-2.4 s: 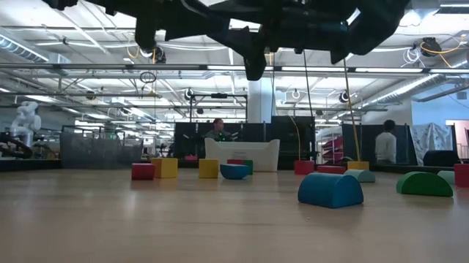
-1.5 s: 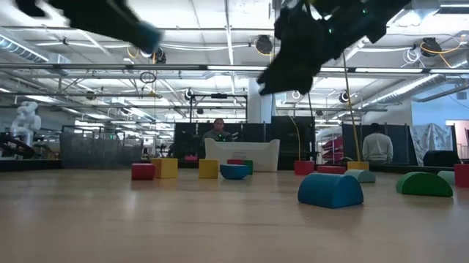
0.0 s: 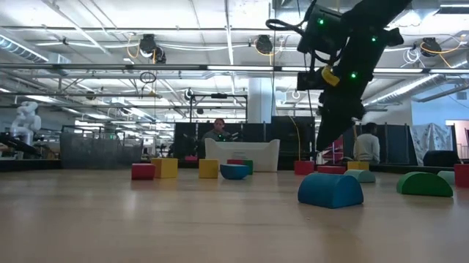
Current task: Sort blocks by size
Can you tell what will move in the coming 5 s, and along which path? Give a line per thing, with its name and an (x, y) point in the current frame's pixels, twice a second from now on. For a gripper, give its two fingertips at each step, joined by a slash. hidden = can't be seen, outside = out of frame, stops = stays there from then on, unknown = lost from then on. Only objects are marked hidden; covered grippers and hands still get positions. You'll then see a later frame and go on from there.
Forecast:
yellow cube: (358, 168) (358, 168) (358, 168) (358, 168) (358, 168) (351, 165) (331, 158) (271, 104) (244, 41) (228, 39) (226, 38)
robot's left gripper: outside outside outside outside outside (9, 98)/outside (58, 66)/(47, 66) (140, 27)/(139, 28) (190, 15)/(192, 18) (218, 31)/(221, 38) (223, 40)/(228, 51)
robot's right gripper: (318, 150)/(318, 145) (316, 150)/(313, 145) (339, 152)/(338, 144) (350, 152)/(357, 148) (353, 168)/(362, 165) (349, 169)/(355, 168) (334, 163)/(339, 164) (264, 96)/(266, 104) (240, 28)/(239, 42) (227, 28)/(225, 42) (224, 25)/(222, 39)

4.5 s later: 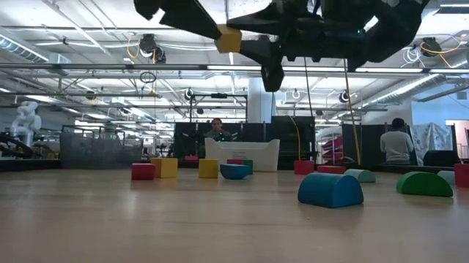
yellow cube: (228, 39) (226, 38) (223, 37) (190, 41) (148, 47) (115, 52) hidden hidden hidden hidden hidden
robot's left gripper: (218, 31)/(221, 38) (223, 40)/(228, 51) (225, 39)/(229, 46) (225, 42)/(228, 47) (202, 35)/(203, 39) (69, 69)/(58, 63) outside outside outside outside (41, 61)/(17, 57)
robot's right gripper: (227, 28)/(225, 42) (224, 25)/(222, 39) (224, 26)/(222, 40) (225, 27)/(222, 46) (240, 55)/(239, 70) (261, 122)/(264, 127) (263, 127)/(267, 129) (264, 127)/(265, 129) (274, 135)/(279, 134) (295, 154)/(303, 153) (297, 166)/(308, 164)

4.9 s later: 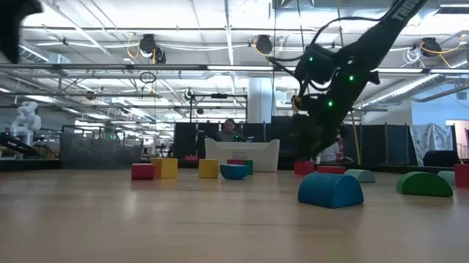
red cube: (304, 167) (301, 166) (279, 152) (247, 111) (232, 75) (225, 63) (223, 63) (223, 61) (191, 65) (91, 68) hidden
robot's left gripper: (16, 63)/outside (83, 53)/(71, 55) (103, 58)/(97, 64) (147, 51)/(141, 58) (201, 51)/(193, 58) (225, 61)/(216, 70) (234, 63)/(222, 72) (234, 62)/(226, 69) (205, 70)/(199, 75) (109, 79)/(98, 78) outside
robot's right gripper: (296, 160)/(307, 158) (300, 171)/(308, 169) (271, 154)/(275, 157) (244, 107)/(245, 116) (229, 65)/(227, 77) (224, 57)/(222, 70) (221, 56)/(218, 69) (224, 53)/(220, 67) (234, 72)/(230, 88) (237, 115)/(239, 121) (246, 130)/(250, 132)

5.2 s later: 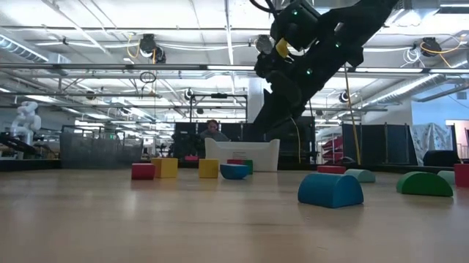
green cube: (245, 167) (245, 167) (245, 167) (244, 166) (236, 160) (224, 144) (206, 111) (187, 71) (181, 67) (177, 65) (165, 70)
red cube: (235, 167) (235, 167) (235, 167) (234, 167) (227, 167) (222, 167) stops
robot's left gripper: outside outside outside outside (85, 63)/(66, 63) (124, 49)/(106, 55) (156, 58)/(142, 70) (185, 72)/(173, 86) (197, 67)/(183, 80) (193, 67)/(183, 75) (175, 69)/(169, 76)
robot's right gripper: (250, 134)/(253, 135) (251, 135)/(258, 133) (252, 140)/(258, 139) (244, 173)/(250, 168) (243, 173)/(246, 172) (219, 141)/(220, 147) (205, 111)/(204, 119) (186, 71)/(184, 83) (181, 67)/(179, 78) (183, 63)/(180, 76) (181, 69)/(179, 87)

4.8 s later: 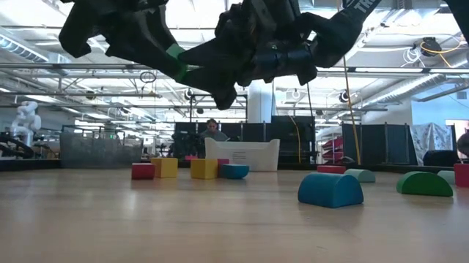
green cube: (174, 63) (147, 83) (98, 85) hidden hidden hidden hidden hidden hidden hidden hidden
red cube: (220, 167) (220, 167) (220, 167) (220, 167) (220, 167) (222, 167) (229, 167) (241, 167) (248, 168) (254, 168) (255, 168)
robot's left gripper: (186, 62)/(179, 70) (156, 81)/(151, 86) (109, 88)/(100, 89) outside outside outside outside outside (33, 34)/(16, 21) (74, 36)/(67, 30) (100, 30)/(93, 27)
robot's right gripper: (180, 63)/(177, 80) (181, 73)/(179, 91) (190, 135)/(195, 140) (190, 138)/(196, 142) (190, 138)/(197, 142) (202, 150)/(212, 150) (215, 164)/(225, 163) (228, 157)/(239, 155) (244, 168)/(248, 161) (257, 172)/(258, 167) (253, 175)/(253, 172)

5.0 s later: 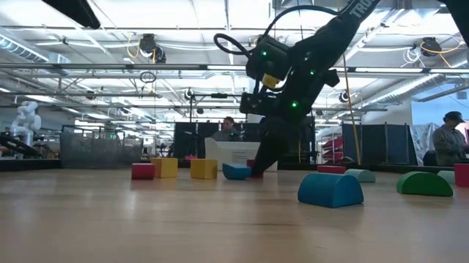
red cube: (255, 168) (251, 167) (225, 118) (199, 70) (187, 39) (185, 20) (183, 19) (144, 38) (106, 58) (13, 45) hidden
blue half-cylinder block: (237, 172) (237, 172) (232, 172) (228, 172) stops
robot's left gripper: (100, 30)/(93, 27) (123, 22)/(115, 26) (142, 5)/(131, 14) (182, 12)/(169, 18) (193, 28)/(177, 31) (196, 24)/(176, 29) (200, 20)/(187, 24) (191, 28)/(179, 32) (119, 64)/(106, 63) (0, 50)/outside outside
robot's right gripper: (253, 175)/(253, 172) (248, 172)/(249, 172) (205, 111)/(205, 116) (190, 65)/(187, 74) (184, 34)/(179, 45) (183, 15)/(176, 26) (183, 14)/(177, 26) (185, 24)/(177, 42) (196, 97)/(197, 105) (204, 112)/(206, 118) (217, 132)/(219, 137)

